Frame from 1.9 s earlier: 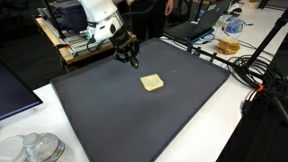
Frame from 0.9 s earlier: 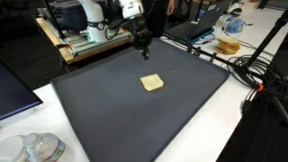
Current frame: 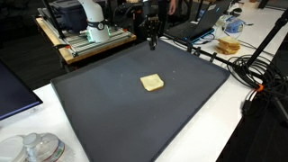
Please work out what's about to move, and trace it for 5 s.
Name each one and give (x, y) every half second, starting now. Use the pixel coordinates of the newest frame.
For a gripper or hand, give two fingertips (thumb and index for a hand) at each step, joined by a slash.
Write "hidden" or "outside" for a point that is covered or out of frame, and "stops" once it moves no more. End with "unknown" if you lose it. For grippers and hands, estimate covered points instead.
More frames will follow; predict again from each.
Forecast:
human hand: (170, 12)/(170, 14) (170, 12)/(170, 14) (170, 12)/(170, 15) (171, 11)/(171, 14) outside outside (149, 6)/(151, 12) (146, 2)/(146, 5) outside outside outside
gripper: (152, 46)/(155, 45) (160, 41)/(163, 40) (161, 41)/(164, 40) (163, 38)/(165, 38) (169, 43)/(170, 43) (171, 54)/(172, 54) (169, 62)/(171, 63) (166, 64)/(168, 64) (160, 62)/(163, 62) (151, 62)/(154, 62) (150, 63)/(153, 62)

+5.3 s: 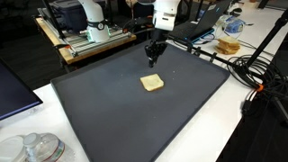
gripper: (151, 64)/(154, 63) (152, 69)/(155, 67) (154, 72)/(156, 71) (155, 74)/(157, 73) (155, 75)/(158, 74) (155, 77)/(158, 76) (155, 78)/(157, 77) stops

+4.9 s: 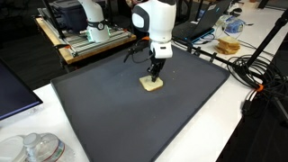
gripper: (154, 79)/(156, 77) (154, 80)/(156, 78) (154, 80)/(156, 78) (155, 81)/(158, 79) (156, 81)/(158, 79) (156, 81)/(158, 79) (156, 81)/(158, 79) (157, 78)/(159, 76) (156, 70)/(158, 69) (160, 66)/(161, 65) (167, 61)/(169, 61)

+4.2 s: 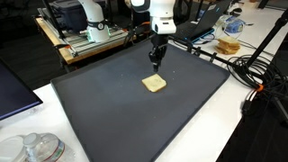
human hand: outside outside outside outside outside (153, 0)/(155, 2) outside outside outside (168, 10)/(168, 13) (167, 11)/(167, 14)
gripper: (156, 68)/(158, 67) (163, 64)/(165, 63) (168, 61)/(170, 61) (168, 64)/(170, 64) (172, 68)/(174, 68) (170, 79)/(173, 78) (164, 85)/(166, 83) (157, 89)/(160, 86) (150, 93)/(153, 90) (143, 95)/(146, 92) (140, 89)/(143, 86)

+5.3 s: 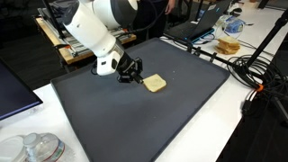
gripper: (138, 82)/(141, 79) (135, 78)/(138, 75) (138, 72)/(141, 70) (144, 63)/(147, 60) (151, 52)/(154, 50) (152, 55)/(155, 54) (152, 67)/(155, 66) (152, 69)/(154, 68) (153, 72)/(155, 70) (153, 74)/(155, 72) (152, 75)/(154, 73)

